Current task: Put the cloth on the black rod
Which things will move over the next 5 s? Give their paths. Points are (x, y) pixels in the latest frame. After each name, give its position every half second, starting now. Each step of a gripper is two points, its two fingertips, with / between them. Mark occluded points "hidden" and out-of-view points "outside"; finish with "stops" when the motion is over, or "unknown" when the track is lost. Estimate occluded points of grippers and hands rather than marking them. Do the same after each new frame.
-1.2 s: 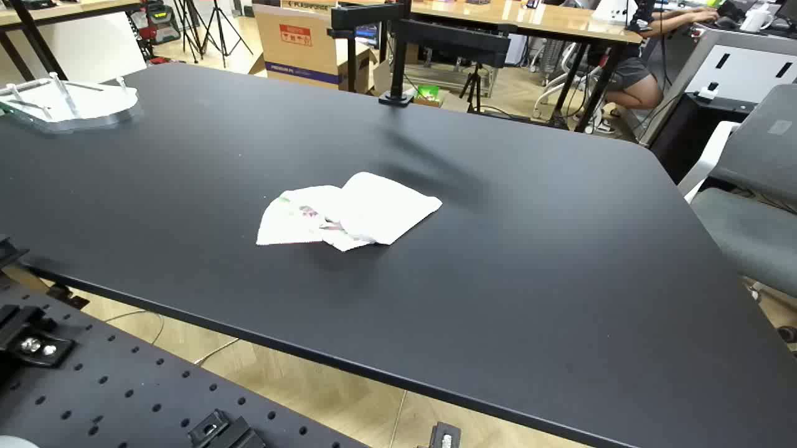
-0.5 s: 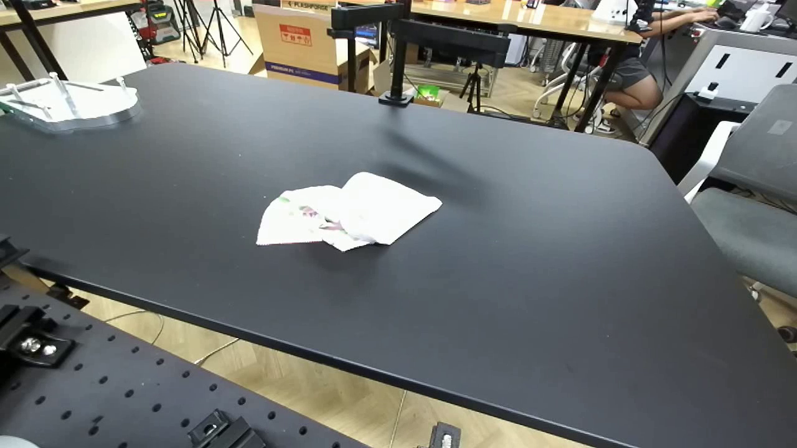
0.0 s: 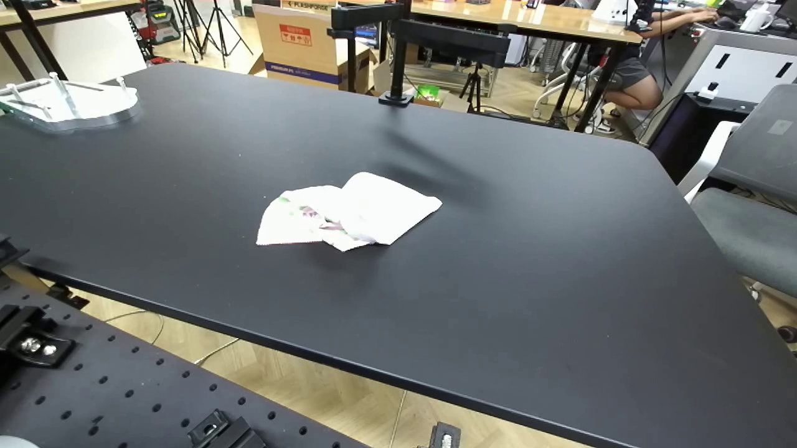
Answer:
white floral cloth: (350, 213) (350, 213) (350, 213) (350, 213) (350, 213) (350, 213) (350, 213) (350, 213) (350, 213) (353, 214) (359, 190)
black two-finger gripper: outside outside outside outside outside (280, 81)/(353, 94) (310, 129)/(380, 138) (312, 151)/(379, 159) (310, 186)/(375, 198) (330, 216)/(370, 220) (342, 179)/(366, 179)

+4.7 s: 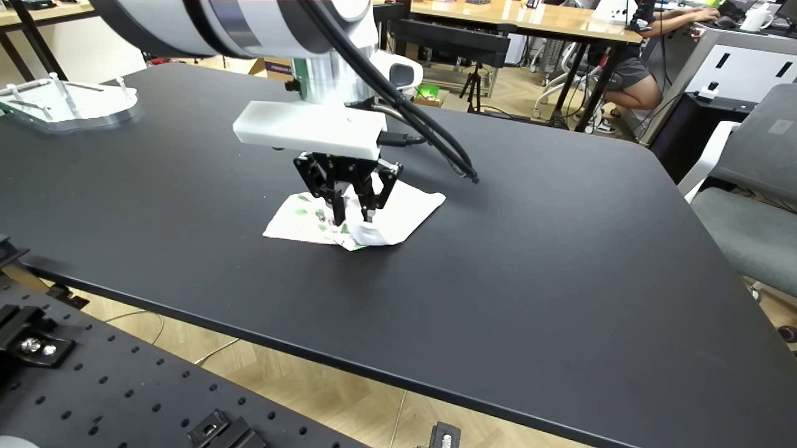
white floral cloth: (355, 214) (361, 178) (367, 142) (392, 28) (396, 8) (391, 7) (385, 5) (372, 5) (359, 6) (347, 11) (343, 16)
black two-finger gripper: (339, 224)/(369, 224) (343, 156)/(365, 156) (348, 87)/(360, 89) outside outside outside outside outside outside outside outside

